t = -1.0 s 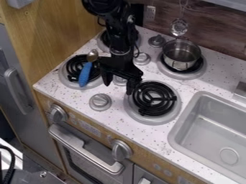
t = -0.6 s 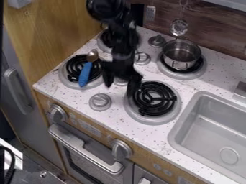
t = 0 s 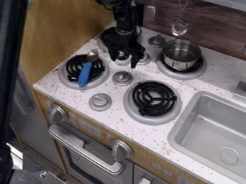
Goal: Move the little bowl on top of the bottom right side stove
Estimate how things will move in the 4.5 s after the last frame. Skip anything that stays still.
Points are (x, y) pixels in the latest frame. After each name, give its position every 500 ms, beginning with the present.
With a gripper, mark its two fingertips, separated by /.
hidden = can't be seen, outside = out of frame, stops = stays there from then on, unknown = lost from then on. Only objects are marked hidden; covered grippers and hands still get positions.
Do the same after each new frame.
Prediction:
white toy mushroom: (123, 57) (123, 57) (123, 57) (123, 60) (124, 62) (143, 70) (162, 95) (156, 94) stops
black robot gripper: (114, 61)/(133, 68) (116, 58)/(135, 65) (113, 51)/(133, 57) (116, 57)/(130, 61) (119, 62)/(127, 64) (139, 70)/(145, 72) (158, 95)/(164, 98) (145, 90)/(164, 99) (144, 84)/(166, 94) (143, 78)/(167, 90)

